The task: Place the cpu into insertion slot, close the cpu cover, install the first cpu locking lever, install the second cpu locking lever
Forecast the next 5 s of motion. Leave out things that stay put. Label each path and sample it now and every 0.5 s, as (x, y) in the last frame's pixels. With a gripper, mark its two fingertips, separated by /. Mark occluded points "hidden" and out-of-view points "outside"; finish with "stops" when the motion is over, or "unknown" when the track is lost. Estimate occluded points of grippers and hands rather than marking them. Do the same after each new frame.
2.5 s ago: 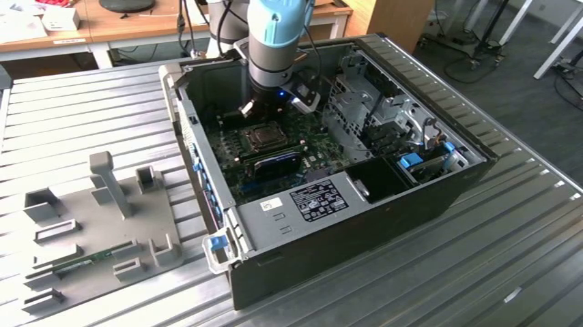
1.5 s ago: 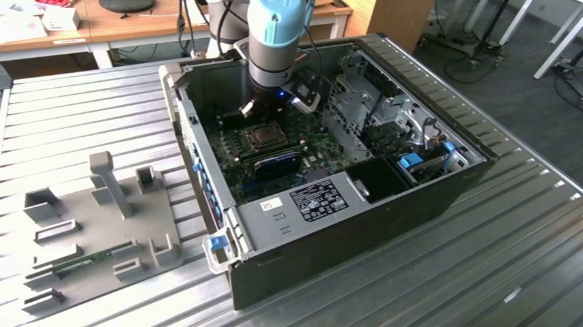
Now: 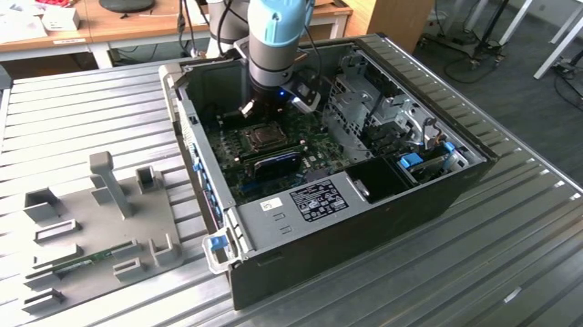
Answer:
gripper: (266, 118)/(266, 119) (266, 118)/(266, 118) (266, 116)/(266, 116) (267, 114)/(266, 114) (267, 115)/(267, 115) (267, 115)/(267, 116) (267, 117)/(267, 117) (266, 120)/(266, 120) (266, 125)/(265, 125) (265, 130)/(265, 130) (264, 132)/(264, 132)

